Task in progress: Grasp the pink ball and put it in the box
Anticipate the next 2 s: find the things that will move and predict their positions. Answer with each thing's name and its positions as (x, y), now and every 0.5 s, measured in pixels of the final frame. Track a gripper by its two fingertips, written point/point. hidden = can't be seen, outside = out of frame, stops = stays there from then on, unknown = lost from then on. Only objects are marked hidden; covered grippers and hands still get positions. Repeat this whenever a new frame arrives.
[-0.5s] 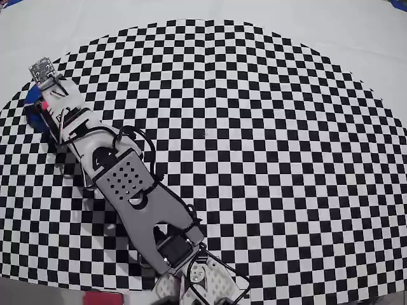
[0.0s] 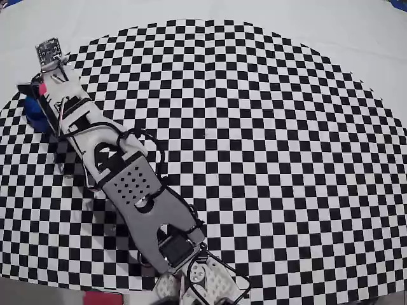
gripper: (44, 55)/(24, 69) (65, 15)/(64, 15) (166, 35)/(166, 35) (184, 93)/(184, 93) (191, 124)/(191, 124)

